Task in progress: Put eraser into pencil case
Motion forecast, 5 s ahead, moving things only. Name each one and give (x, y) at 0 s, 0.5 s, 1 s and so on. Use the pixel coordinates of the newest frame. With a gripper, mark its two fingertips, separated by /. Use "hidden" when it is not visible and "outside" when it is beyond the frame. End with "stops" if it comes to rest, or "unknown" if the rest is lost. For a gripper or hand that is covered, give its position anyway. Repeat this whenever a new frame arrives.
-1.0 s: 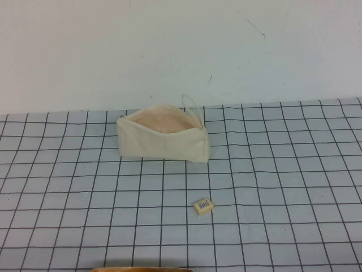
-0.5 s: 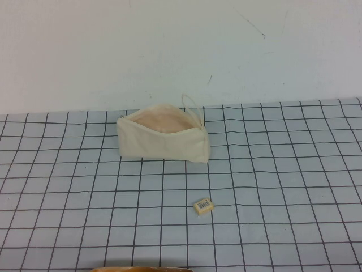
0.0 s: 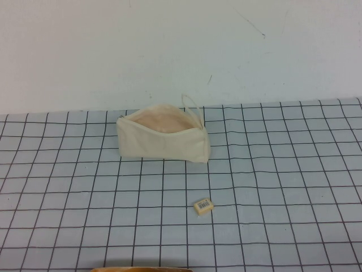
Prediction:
robot's right gripper: outside outside outside (294, 187)/(294, 187) (220, 195)/(220, 195) (186, 208)/(201, 193) (194, 208)/(209, 195) (195, 211)/(206, 202) (147, 107)/(159, 98) (149, 107)/(166, 97) (170, 34)/(170, 34)

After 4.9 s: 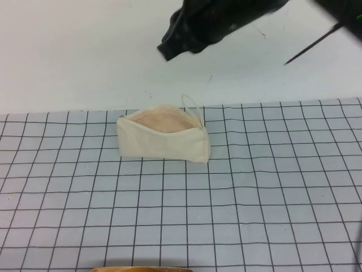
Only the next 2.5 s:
robot's right gripper: (167, 43)/(168, 43) (273, 83)/(273, 82) (357, 192)/(357, 192) outside outside outside

